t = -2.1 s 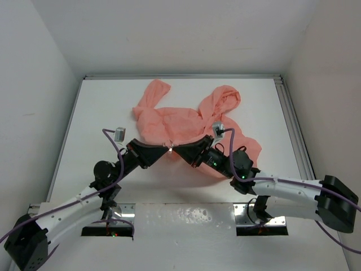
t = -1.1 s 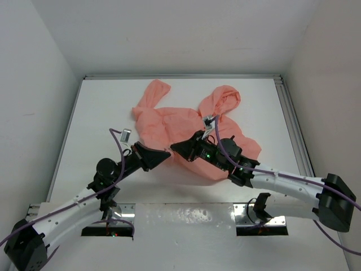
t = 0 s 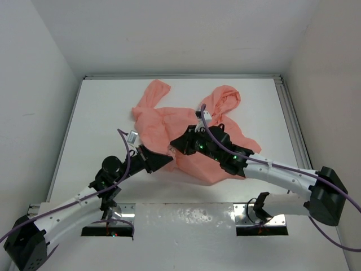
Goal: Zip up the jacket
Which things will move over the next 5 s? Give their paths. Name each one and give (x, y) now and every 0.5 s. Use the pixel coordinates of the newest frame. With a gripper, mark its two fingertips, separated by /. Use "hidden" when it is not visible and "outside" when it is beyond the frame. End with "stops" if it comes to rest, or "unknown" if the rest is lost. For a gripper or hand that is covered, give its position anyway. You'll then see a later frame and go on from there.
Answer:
robot's left gripper: (172, 157)/(172, 158) (174, 164)/(175, 165) (174, 167)/(174, 168) (174, 169)/(174, 169) (174, 170)/(174, 170) (173, 171)/(173, 172) (170, 176)/(171, 177) (168, 177)/(169, 178) (167, 181)/(168, 181) (144, 146)/(151, 142) (148, 133)/(153, 130)
robot's right gripper: (171, 141)/(172, 141) (184, 161)/(191, 158) (183, 176)/(188, 172) (177, 176)/(181, 171) (177, 178)/(181, 173) (179, 171)/(179, 171) (169, 162)/(169, 162) (173, 154)/(173, 154) (189, 141)/(189, 141) (186, 150)/(186, 150) (181, 153)/(182, 153)

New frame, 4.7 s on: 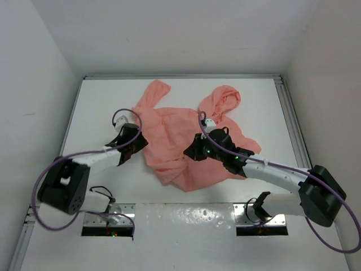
robot's left gripper: (138, 145)/(145, 140) (163, 105)/(173, 100) (153, 140)/(157, 139) (159, 173)/(167, 169) (163, 162)/(170, 158) (162, 159)/(167, 154) (163, 155)/(163, 155) (162, 158)/(162, 157) (158, 171)/(159, 170) (160, 171)/(161, 170) (162, 170)/(162, 169)
robot's right gripper: (184, 152)/(184, 152) (177, 155)/(177, 154) (169, 154)/(169, 154) (173, 150)/(173, 150) (174, 152)/(174, 152) (173, 155)/(173, 155) (172, 158)/(172, 158) (168, 156)/(168, 156) (167, 150)/(170, 150) (181, 169)/(181, 169) (173, 166)/(178, 171)

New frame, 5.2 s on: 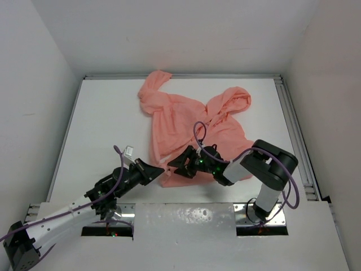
salmon pink jacket: (198, 134) (198, 134) (198, 134) (198, 134) (198, 133) (196, 133) (198, 133) (205, 132) (208, 131) stops
robot's left gripper: (162, 170)/(163, 169) (162, 169)/(163, 168) (162, 170)/(163, 170) (161, 174)/(162, 174) (162, 173)/(163, 173) (156, 173)/(157, 173) (124, 144)/(125, 144) (119, 146)/(120, 145) (128, 141)/(143, 137) (136, 136)/(152, 133) (130, 134)/(145, 131)
robot's right gripper: (168, 164)/(174, 171) (169, 165)/(169, 165) (175, 160)/(175, 160) (171, 152)/(171, 152) (164, 146)/(164, 146) (186, 122)/(186, 122) (245, 78)/(245, 78) (250, 70)/(251, 70) (239, 63)/(258, 71) (224, 118)/(237, 120) (227, 128)/(241, 128)

